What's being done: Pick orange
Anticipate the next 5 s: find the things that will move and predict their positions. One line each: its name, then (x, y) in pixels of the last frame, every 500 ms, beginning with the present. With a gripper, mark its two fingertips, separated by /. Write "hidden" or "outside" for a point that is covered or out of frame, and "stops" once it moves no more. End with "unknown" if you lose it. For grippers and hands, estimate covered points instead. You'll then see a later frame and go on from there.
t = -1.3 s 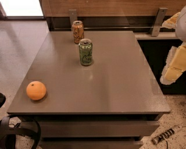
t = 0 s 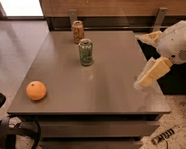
robot gripper: (135, 86)/(139, 38) (112, 98)/(120, 46) (103, 102)/(114, 49) (97, 102)/(108, 51) (77, 105)/(90, 55) (58, 107)/(73, 59) (41, 111)/(56, 66) (28, 113)/(42, 67) (21, 105)/(30, 76) (21, 101)/(27, 80) (20, 100)/(25, 83)

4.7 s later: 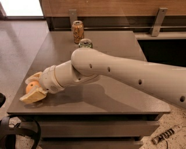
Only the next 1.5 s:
orange: (35, 90) (35, 91) (35, 88) (36, 78)
robot gripper: (21, 99)/(26, 82) (20, 100)/(25, 83) (20, 97)/(24, 81) (21, 87)/(25, 70)

